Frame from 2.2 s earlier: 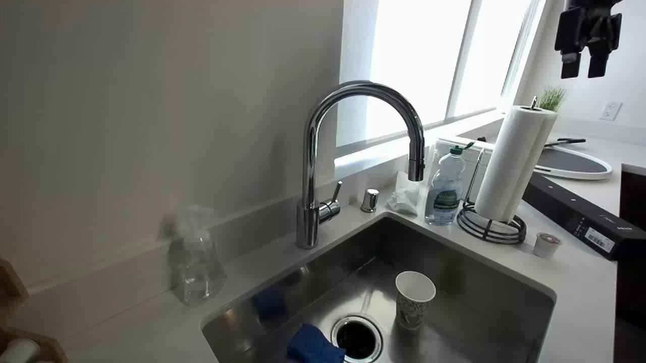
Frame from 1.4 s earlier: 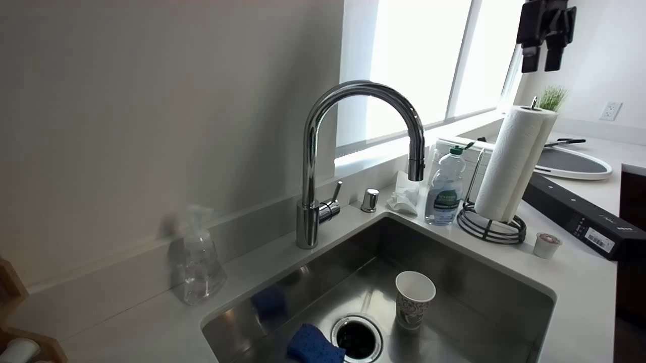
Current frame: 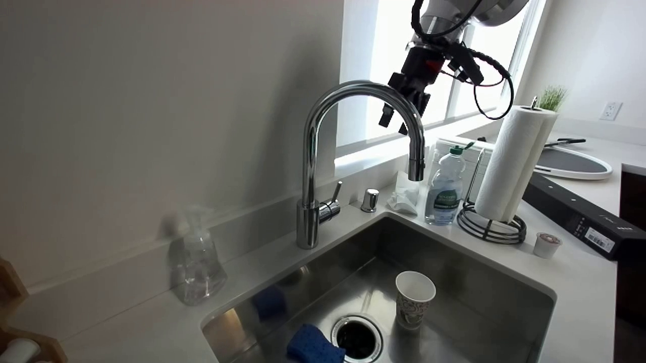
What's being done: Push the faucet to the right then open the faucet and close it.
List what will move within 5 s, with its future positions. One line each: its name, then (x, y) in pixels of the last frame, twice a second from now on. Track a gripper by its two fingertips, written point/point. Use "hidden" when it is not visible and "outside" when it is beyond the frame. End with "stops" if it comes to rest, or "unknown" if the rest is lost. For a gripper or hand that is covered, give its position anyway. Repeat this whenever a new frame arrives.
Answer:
gripper: (402, 135)/(384, 129) (389, 139)/(372, 130) (376, 153)/(359, 143) (372, 171)/(356, 162) (359, 179)/(346, 173) (349, 184)/(338, 179) (347, 185)/(336, 181) (345, 172)/(334, 167) (353, 147)/(340, 139) (359, 135)/(345, 124) (382, 69)/(366, 51)

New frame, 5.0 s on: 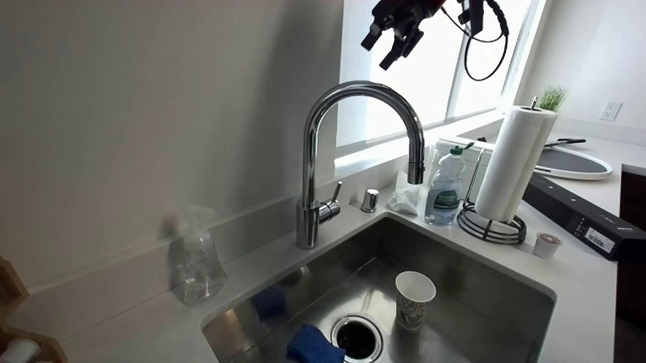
gripper: (382, 69)/(366, 51) (395, 50)/(389, 31) (396, 89)/(394, 78) (394, 102)/(393, 101) (388, 104)/(388, 104) (389, 104)/(389, 104) (390, 103)/(390, 103) (382, 89)/(382, 89) (414, 37)/(414, 37) (403, 86)/(403, 86) (386, 129)/(386, 129)

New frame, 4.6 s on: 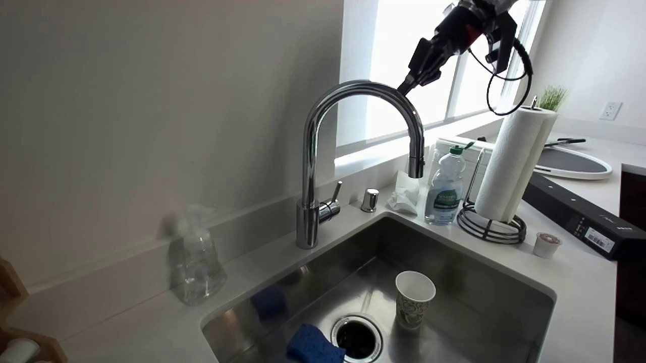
gripper: (400, 97)/(400, 97) (382, 136)/(382, 136) (361, 152)/(361, 152) (360, 150)/(360, 150) (348, 158)/(348, 158) (339, 169)/(339, 169) (331, 176)/(331, 176) (330, 181)/(330, 181) stops

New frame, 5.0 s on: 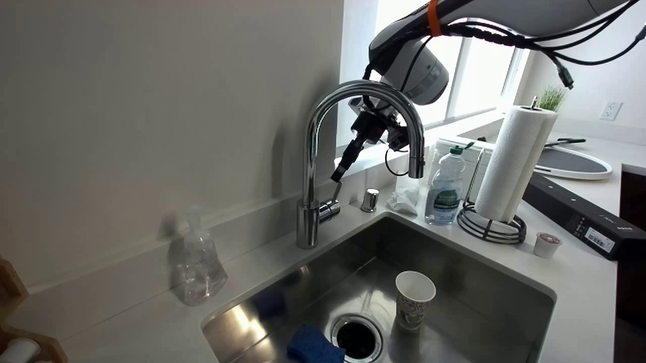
gripper: (335, 183)/(335, 183) (336, 183)/(336, 183) (340, 186)/(340, 186) (340, 175)/(340, 175) (351, 182)/(351, 182) (350, 188)/(349, 188) (348, 188)/(348, 188) (343, 188)/(342, 188) (347, 169)/(347, 169) (374, 130)/(374, 130) (436, 64)/(433, 60)

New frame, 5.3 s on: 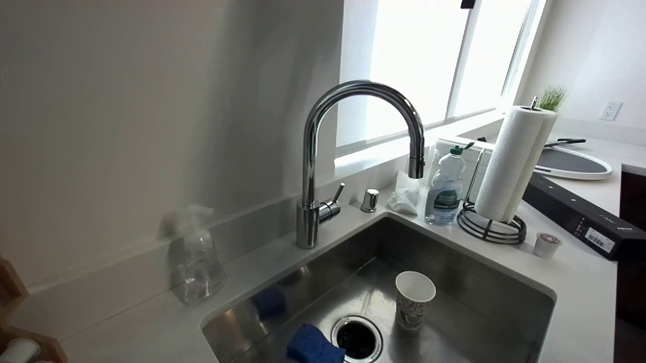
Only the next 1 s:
gripper: (468, 9)/outside outside outside

